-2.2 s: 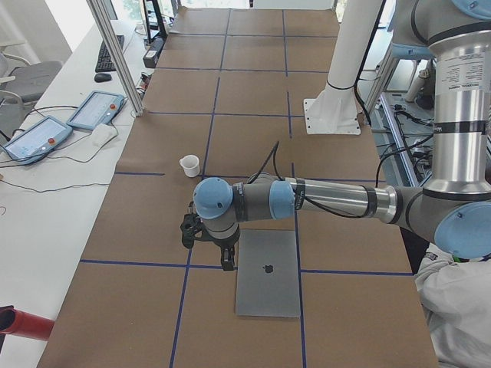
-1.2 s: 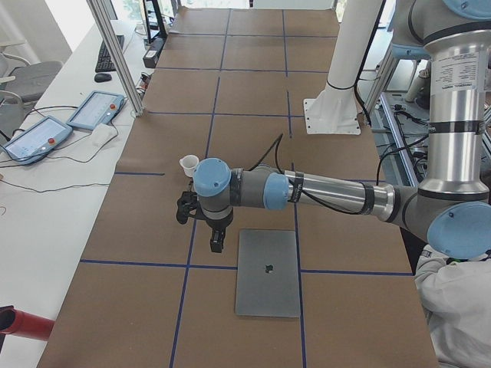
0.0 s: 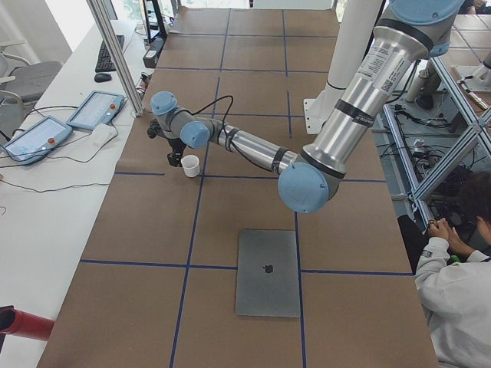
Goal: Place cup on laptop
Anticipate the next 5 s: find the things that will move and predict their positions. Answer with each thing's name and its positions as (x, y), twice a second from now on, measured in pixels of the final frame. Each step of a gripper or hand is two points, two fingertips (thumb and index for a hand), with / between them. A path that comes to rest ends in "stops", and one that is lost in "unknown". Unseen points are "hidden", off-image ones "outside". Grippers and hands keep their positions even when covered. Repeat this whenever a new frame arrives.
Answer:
white cup: (190, 166) (190, 166) (190, 166) (192, 165) (197, 165) (201, 165) (222, 188) (254, 232) (270, 259) stops
black robot gripper: (173, 166)/(178, 165) (173, 167)/(178, 166) (172, 168)/(177, 168) (174, 168)/(179, 168) (179, 167)/(184, 167) (183, 165)/(188, 166) (203, 189)/(207, 189) (236, 238)/(239, 236) (255, 270)/(256, 266) (256, 273)/(256, 268) (257, 275)/(257, 270)
human hand on the left: (446, 223)/(439, 219) (445, 224)/(439, 220) (445, 225)/(439, 221) (450, 226)/(446, 220) (461, 226)/(460, 217) (471, 226)/(474, 213) (478, 224)/(480, 212) (480, 222)/(477, 212) outside outside outside

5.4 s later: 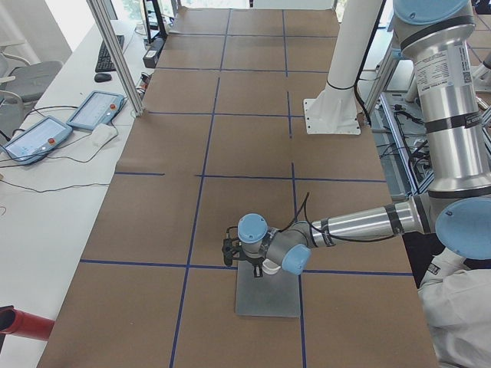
black robot gripper: (258, 277)/(258, 271) (250, 274)/(250, 269) (242, 272)/(243, 266) (234, 269)/(235, 264) (235, 273)/(236, 268) (239, 280)/(239, 274) (244, 281)/(244, 275) (248, 280)/(248, 274) (244, 277)/(244, 271) stops

